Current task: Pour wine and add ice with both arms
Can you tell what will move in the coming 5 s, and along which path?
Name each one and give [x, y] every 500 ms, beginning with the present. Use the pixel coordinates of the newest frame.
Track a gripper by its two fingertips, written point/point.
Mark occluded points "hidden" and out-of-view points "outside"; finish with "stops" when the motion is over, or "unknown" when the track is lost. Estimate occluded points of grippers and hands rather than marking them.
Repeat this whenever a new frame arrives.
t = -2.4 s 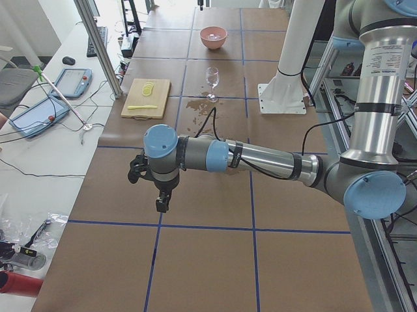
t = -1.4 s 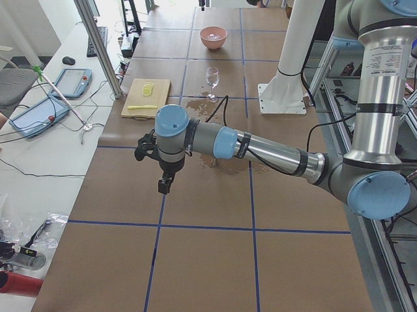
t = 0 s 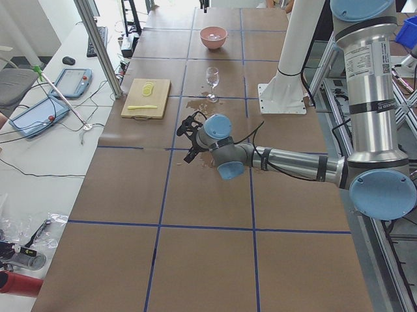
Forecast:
robot's left gripper: [188, 158]/[200, 143] [198, 159]/[208, 144] [208, 155]/[216, 140] [215, 156]/[221, 141] [216, 161]/[222, 147] [215, 159]/[221, 145] [213, 162]/[218, 148] [213, 162]/[217, 149] [213, 165]/[217, 152] stops

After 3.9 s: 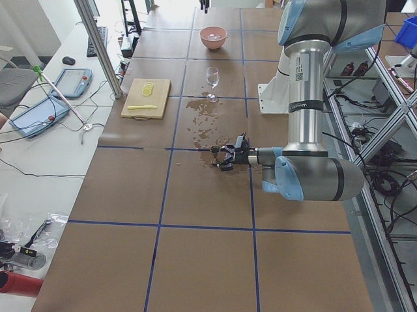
steel jigger: [214, 156] [214, 156] [214, 156] [214, 156] [214, 156] [214, 149] [214, 141] [214, 117] [214, 96] [214, 83] [213, 79]
robot's left gripper: [213, 164]/[217, 151] [212, 165]/[217, 152] [212, 165]/[216, 153] [211, 164]/[215, 152] [210, 162]/[213, 153] [210, 158]/[211, 155] [210, 148]/[211, 145] [209, 120]/[211, 117] [210, 97]/[211, 95] [209, 86]/[211, 86] [210, 79]/[211, 80]

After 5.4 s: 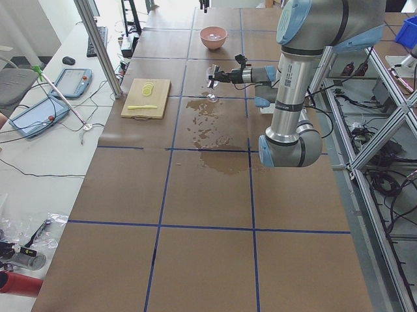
steel jigger: [212, 77] [210, 75] [207, 73] [205, 71] [205, 69] [204, 70] [203, 88] [207, 114] [210, 136] [212, 144] [214, 152]
robot's left gripper: [209, 79]/[210, 80] [207, 76]/[208, 78] [203, 72]/[204, 74] [200, 69]/[201, 72] [199, 66]/[200, 70] [198, 66]/[199, 69] [198, 87]/[199, 89] [202, 119]/[204, 119] [205, 137]/[207, 135] [205, 156]/[207, 154] [206, 162]/[208, 160]

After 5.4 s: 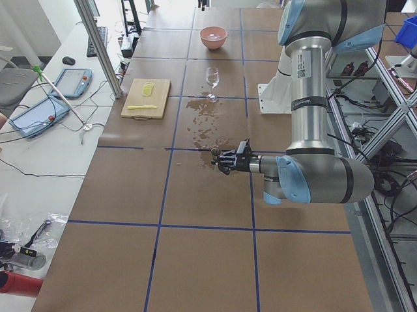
steel jigger: [216, 159] [221, 156] [223, 157] stops
robot's left gripper: [212, 162]/[213, 159] [218, 158]/[219, 155] [219, 160]/[221, 156] [219, 160]/[221, 155] [220, 162]/[224, 153] [225, 173]/[233, 159] [234, 190]/[245, 177] [232, 202]/[244, 187] [191, 201]/[202, 185] [163, 188]/[173, 171] [164, 195]/[172, 176]
robot's right gripper: [204, 13]/[200, 10] [205, 13]/[201, 10] [205, 13]/[202, 10] [206, 13]/[202, 10] [206, 13]/[203, 9] [206, 12]/[203, 9] [206, 12]/[203, 9] [205, 12]/[202, 8] [205, 16]/[204, 13] [210, 30]/[209, 25] [213, 36]/[212, 31]

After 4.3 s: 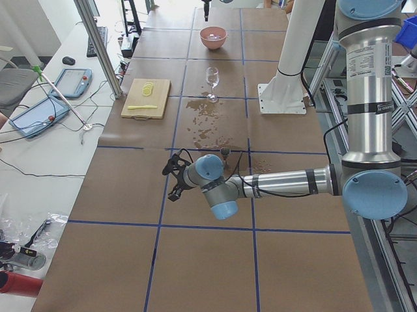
clear ice cube: [212, 37] [212, 37] [212, 37] [212, 37] [210, 37] [207, 36] [206, 42] [213, 61] [213, 68] [213, 75] [212, 81]
robot's left gripper: [170, 195]/[181, 178] [163, 188]/[172, 169] [164, 198]/[172, 179] [164, 198]/[171, 179] [166, 200]/[173, 180] [167, 199]/[174, 180] [166, 198]/[174, 179] [166, 199]/[174, 179] [167, 198]/[174, 179] [167, 199]/[175, 180] [166, 207]/[177, 189]
robot's right gripper: [207, 24]/[207, 20] [212, 34]/[211, 29] [213, 39]/[214, 33] [214, 40]/[215, 35] [213, 39]/[213, 37] [207, 30]/[207, 29] [206, 46]/[207, 45] [213, 63]/[214, 63] [212, 66]/[214, 65] [209, 63]/[214, 60] [202, 42]/[205, 38]

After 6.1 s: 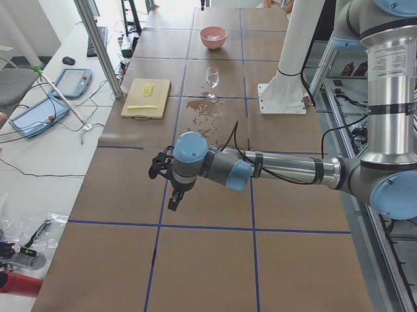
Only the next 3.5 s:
robot's left gripper: [174, 205]/[184, 184] [180, 218]/[191, 197] [175, 226]/[187, 207] [179, 228]/[189, 206] [185, 220]/[191, 198] [188, 214]/[194, 192] [188, 212]/[194, 189] [185, 211]/[192, 188]
robot's right gripper: [203, 13]/[203, 7] [206, 12]/[206, 5] [209, 12]/[209, 5] [209, 13]/[209, 6] [211, 12]/[211, 6] stops

